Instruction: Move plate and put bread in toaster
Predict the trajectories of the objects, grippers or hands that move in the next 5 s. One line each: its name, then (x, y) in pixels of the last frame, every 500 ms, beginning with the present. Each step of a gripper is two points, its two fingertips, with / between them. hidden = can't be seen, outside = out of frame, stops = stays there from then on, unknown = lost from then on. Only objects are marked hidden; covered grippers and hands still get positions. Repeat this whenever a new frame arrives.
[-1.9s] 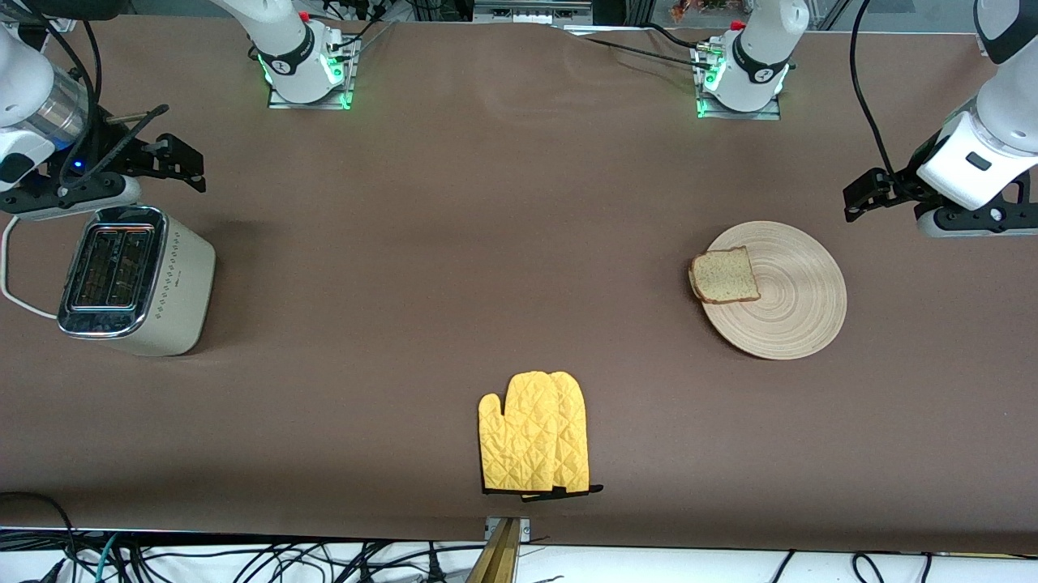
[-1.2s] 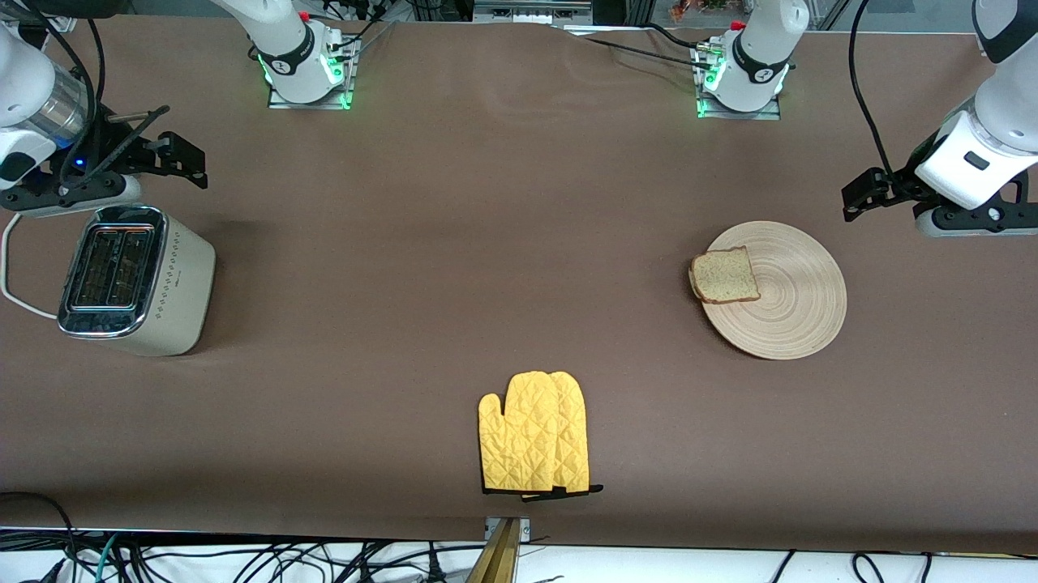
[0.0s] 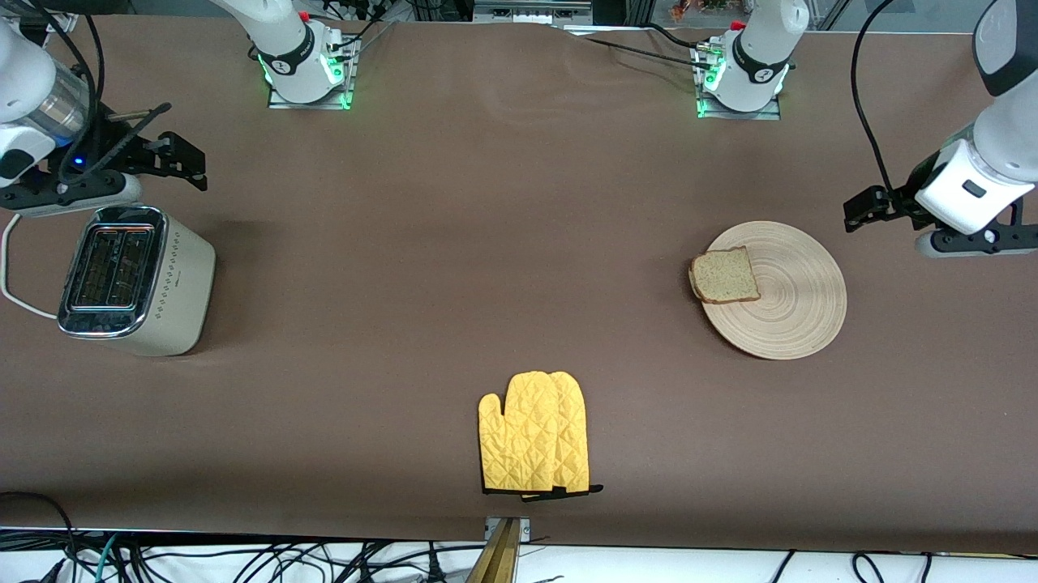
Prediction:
round wooden plate: (774, 290) (774, 290) (774, 290) (774, 290) (774, 290) (774, 290) (772, 290) (756, 294) (674, 282) (595, 274) (558, 274)
slice of bread: (725, 275) (725, 275) (725, 275) (725, 275) (725, 275) (725, 275) (722, 277) (704, 276) (627, 258) (552, 248) (517, 252)
robot's left gripper: (850, 226)/(912, 223) (889, 261)/(940, 255) (919, 274)/(947, 279) (896, 276)/(900, 288) (852, 278)/(852, 290) (832, 284)/(832, 292) (825, 288)/(825, 289) (817, 294)/(817, 295) (740, 299)/(740, 301) (641, 290)/(642, 292) (604, 289)/(605, 290)

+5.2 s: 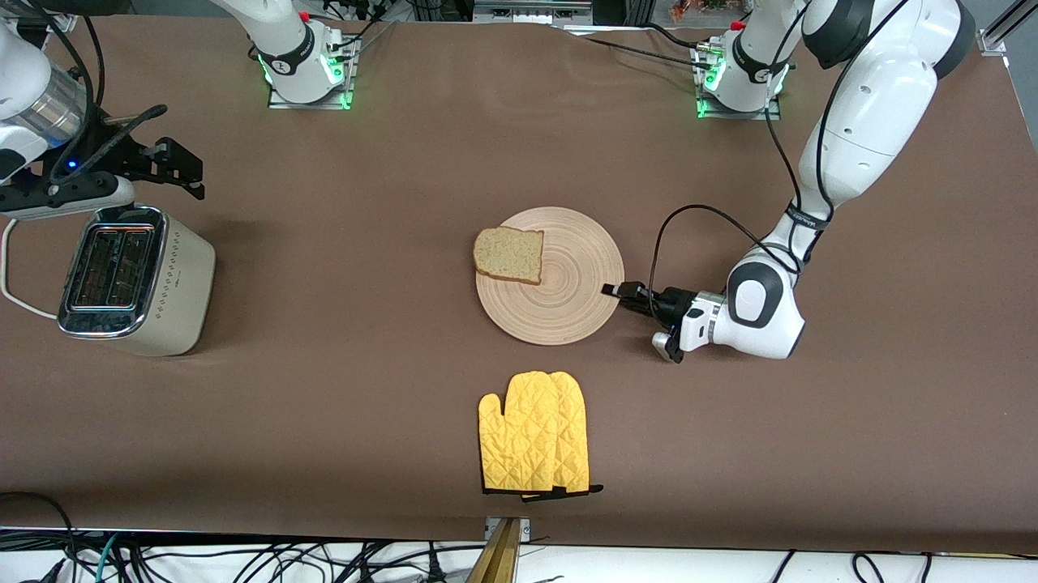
slice of bread: (509, 254) (511, 254) (511, 254) (511, 254) (512, 254) (512, 254) (511, 254) (509, 254) (508, 254) (508, 254) (489, 257)
robot's left gripper: (604, 288)/(605, 290) (650, 286)/(660, 301) (761, 280)/(787, 306) (823, 270)/(875, 295) (832, 243)/(899, 254) (844, 229)/(909, 230) (844, 228)/(910, 229) (847, 223)/(912, 224) (849, 223)/(914, 224) (847, 230)/(912, 231) (853, 243)/(919, 243)
robot's right gripper: (134, 205)/(199, 195) (165, 207)/(228, 195) (303, 232)/(358, 230) (397, 238)/(444, 240) (435, 234)/(477, 237) (451, 241)/(489, 244) (460, 242)/(488, 245) (469, 244)/(484, 246) (475, 245)/(478, 245) (477, 245)/(478, 245) (466, 241)/(467, 241)

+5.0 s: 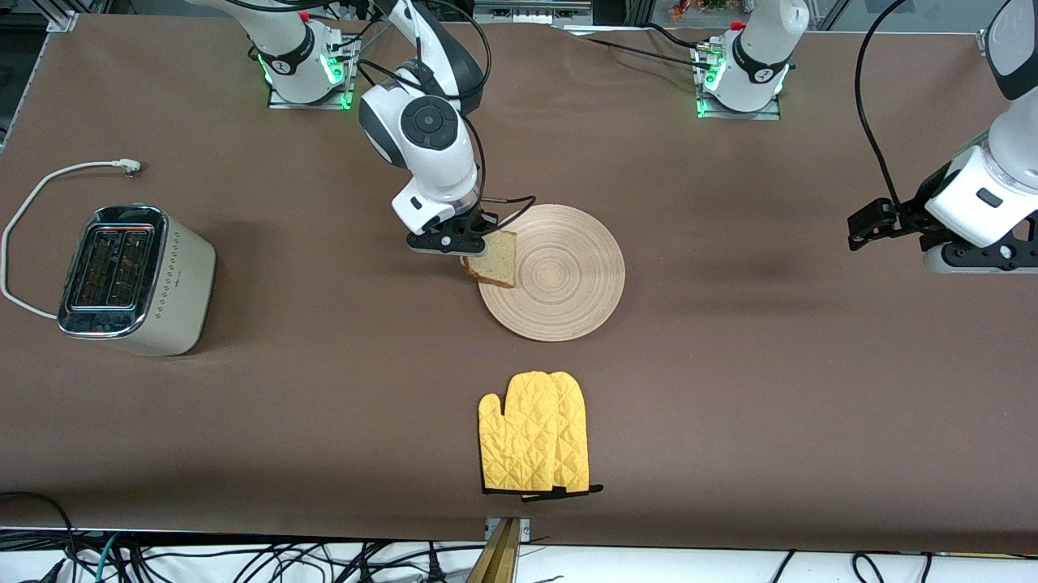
slice of bread: (488, 258) (426, 258) (315, 262) (159, 264) (90, 263) (90, 264) (89, 263) (95, 266) (102, 271) (111, 272) (118, 272)
robot's right gripper: (465, 241)/(466, 241) (406, 242)/(407, 242) (276, 256)/(277, 256) (106, 260)/(107, 260) (18, 259)/(19, 259) (25, 259)/(27, 259) (28, 256)/(29, 256) (38, 257)/(39, 257) (42, 266)/(43, 266) (58, 267)/(59, 267) (71, 270)/(104, 272)

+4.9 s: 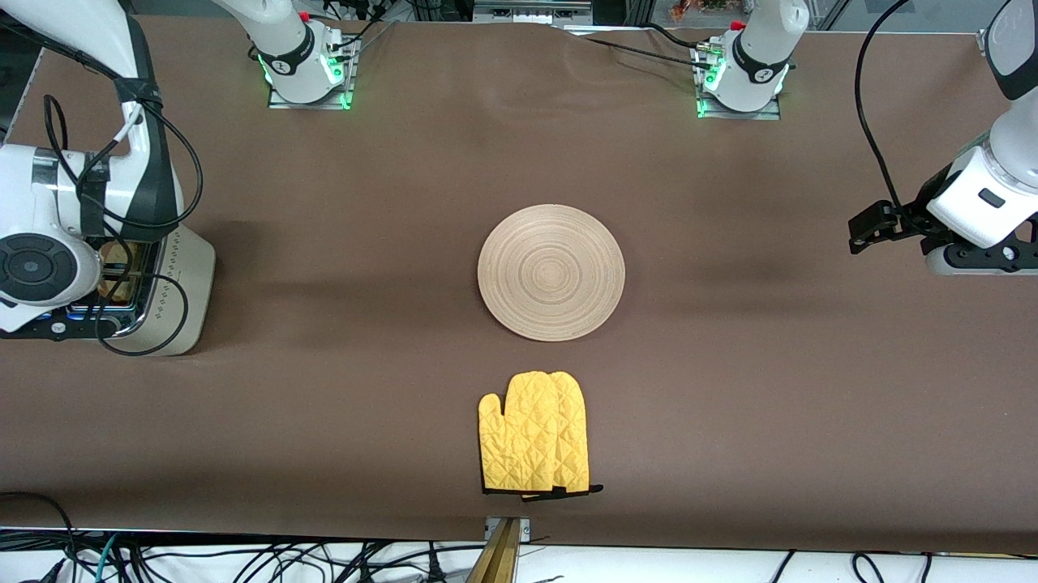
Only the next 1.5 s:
robot's right gripper: (67, 270)/(95, 271) (103, 272)/(167, 279) (134, 215)/(196, 209) (137, 209)/(199, 201)

